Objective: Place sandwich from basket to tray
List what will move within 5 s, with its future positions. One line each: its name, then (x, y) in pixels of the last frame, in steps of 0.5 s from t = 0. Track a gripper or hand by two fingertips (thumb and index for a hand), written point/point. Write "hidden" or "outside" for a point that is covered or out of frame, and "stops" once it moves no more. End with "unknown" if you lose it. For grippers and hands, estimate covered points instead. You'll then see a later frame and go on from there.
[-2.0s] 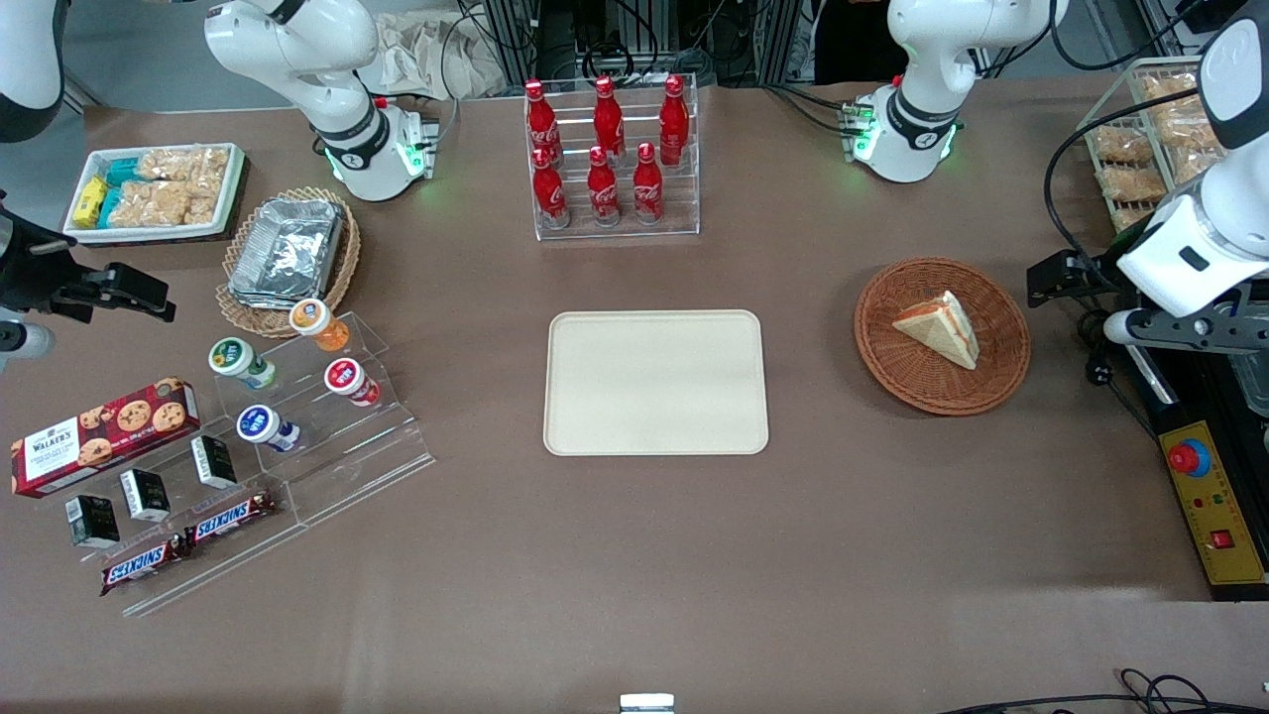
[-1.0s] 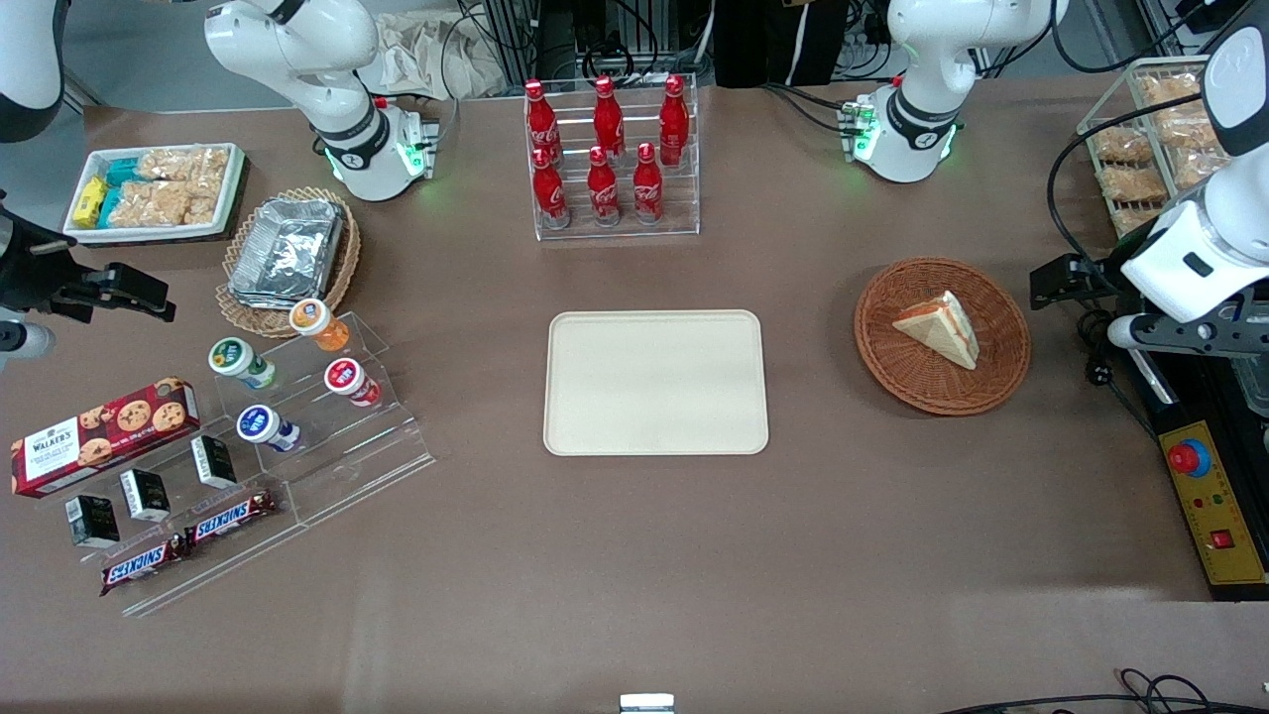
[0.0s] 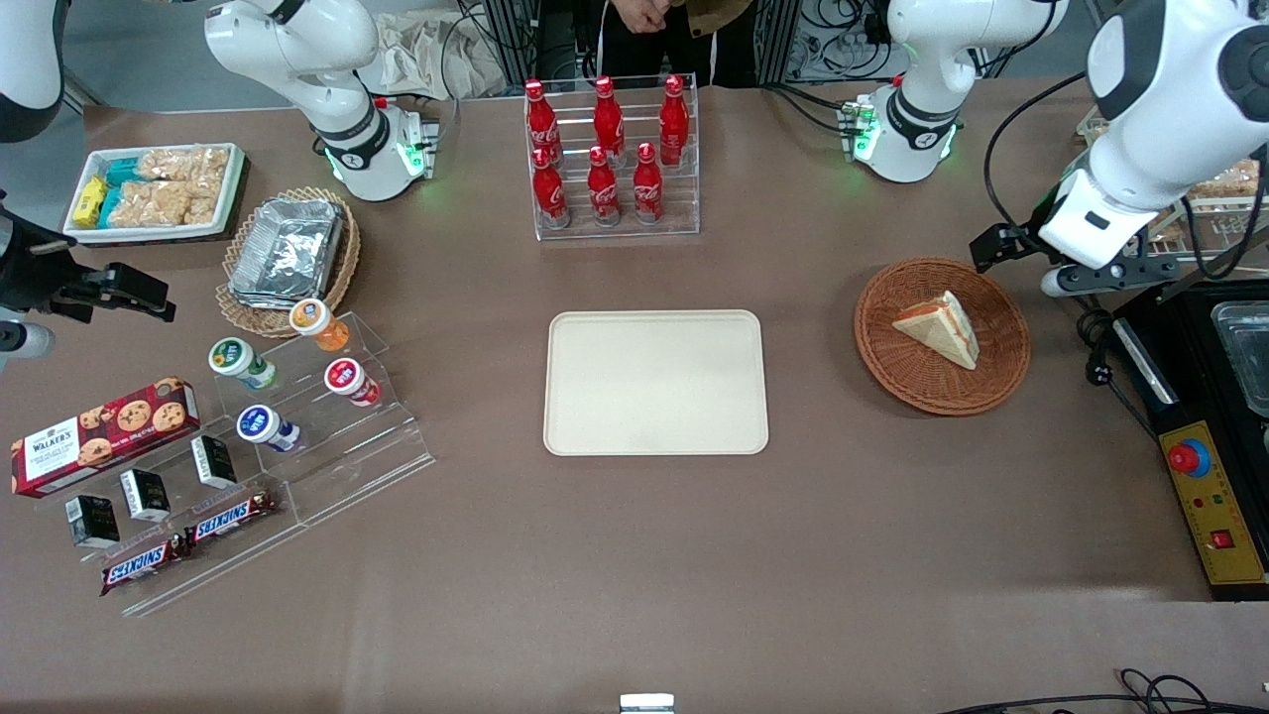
triangular sandwich: (940, 327) (940, 327) (940, 327) (940, 327) (940, 327) (940, 328) (940, 330) (941, 331) (952, 329) (991, 327) (993, 330)
hand on the left: (646, 14)/(642, 30) (627, 16)/(627, 32) outside outside outside outside outside outside outside (742, 6)/(748, 20) (726, 14)/(729, 30)
hand on the right: (652, 6)/(650, 24) (634, 8)/(632, 26) outside outside outside outside outside outside outside (755, 2)/(749, 16) (741, 6)/(735, 24)
gripper: (980, 268)/(1046, 259) (966, 291)/(1012, 255) (952, 314)/(982, 269) (932, 326)/(957, 282) (940, 329)/(961, 283) (930, 333)/(949, 288) (926, 335)/(944, 292) (929, 324)/(936, 308) (941, 318)/(947, 304) (981, 312)/(988, 296) (980, 311)/(993, 297)

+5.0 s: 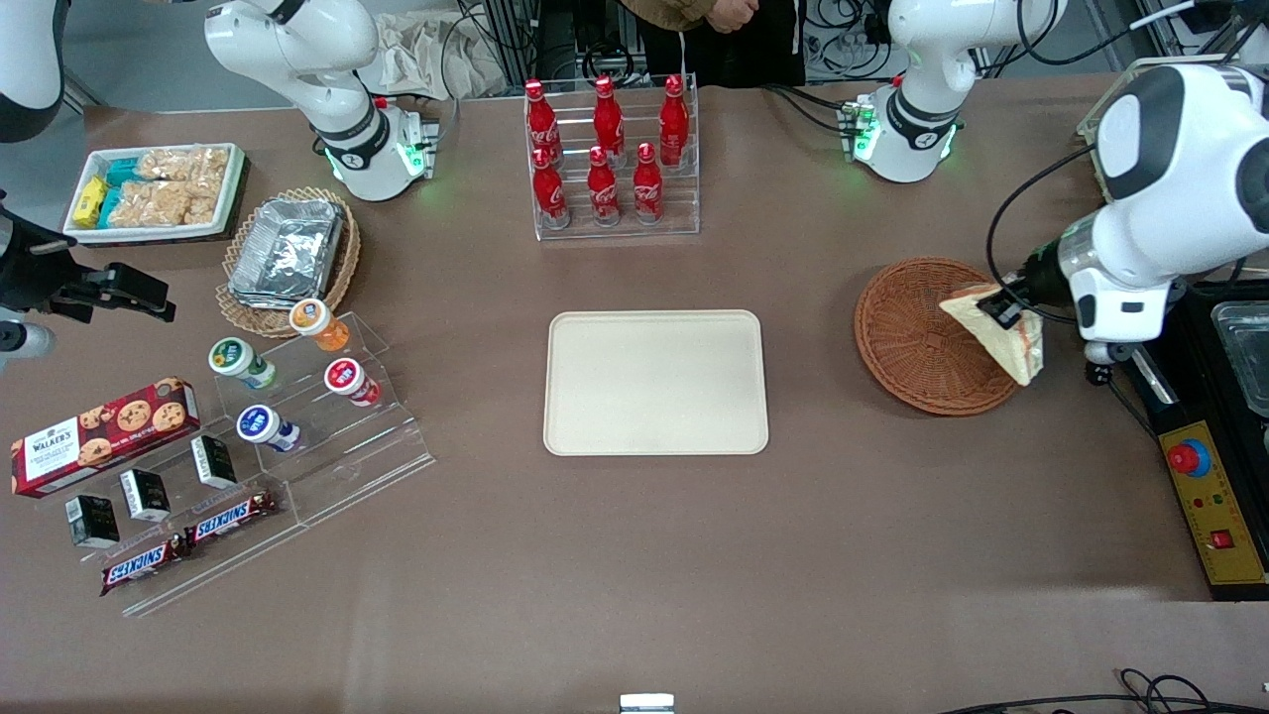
triangular sandwich: (999, 329) (914, 340) (831, 366) (770, 381) (749, 383) stops
hand on the left: (726, 14)/(730, 30) (741, 16)/(745, 31) (806, 8)/(811, 21) (835, 2)/(841, 12) outside outside outside outside outside outside outside
hand on the right: (742, 6)/(736, 24) (757, 9)/(751, 26) (823, 4)/(817, 18) (851, 2)/(847, 10) outside outside outside outside outside outside outside
gripper: (984, 311)/(997, 296) (897, 310)/(914, 300) (809, 333)/(827, 326) (763, 351)/(780, 347) (746, 355)/(763, 352) (739, 357)/(755, 354) (729, 359)/(760, 353) (722, 362)/(774, 351) (757, 350)/(814, 334) (852, 338)/(915, 320) (954, 322)/(1023, 311)

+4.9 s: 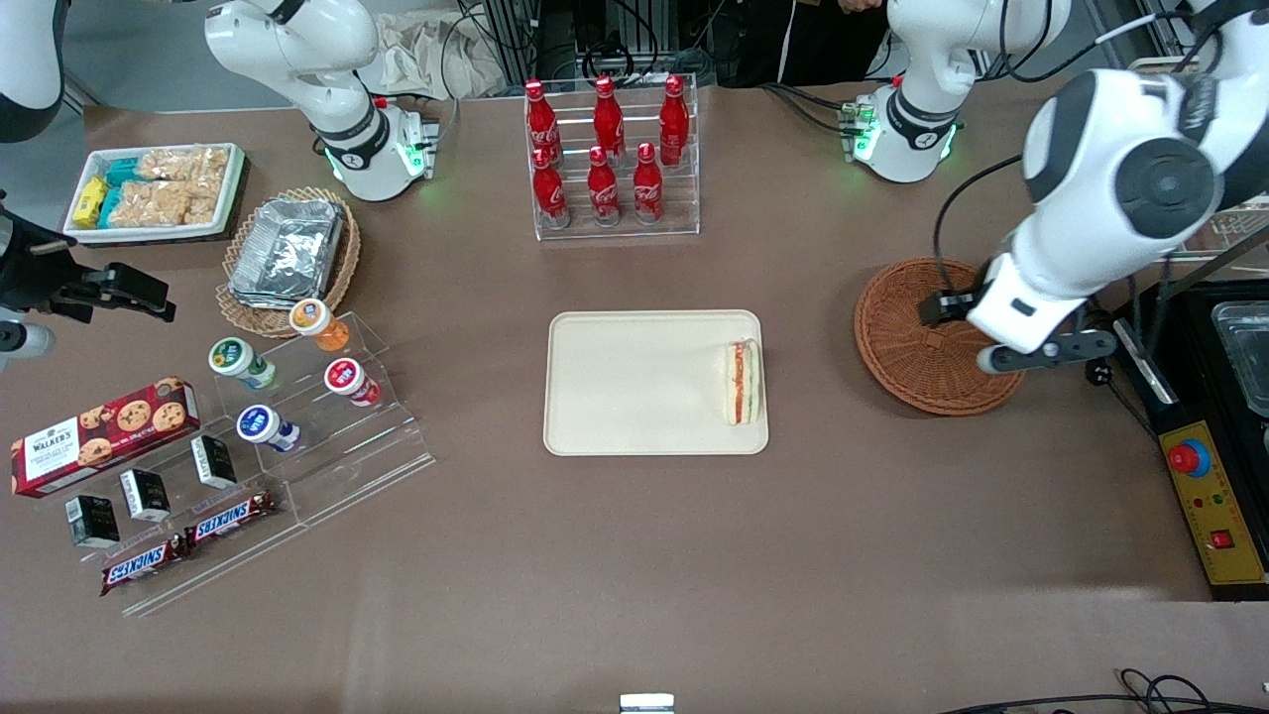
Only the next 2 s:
gripper: (934, 324)/(1002, 311) (1028, 316)/(1099, 309) (1065, 317)/(1141, 312) (1096, 328)/(1174, 321) (1092, 330)/(1170, 323)

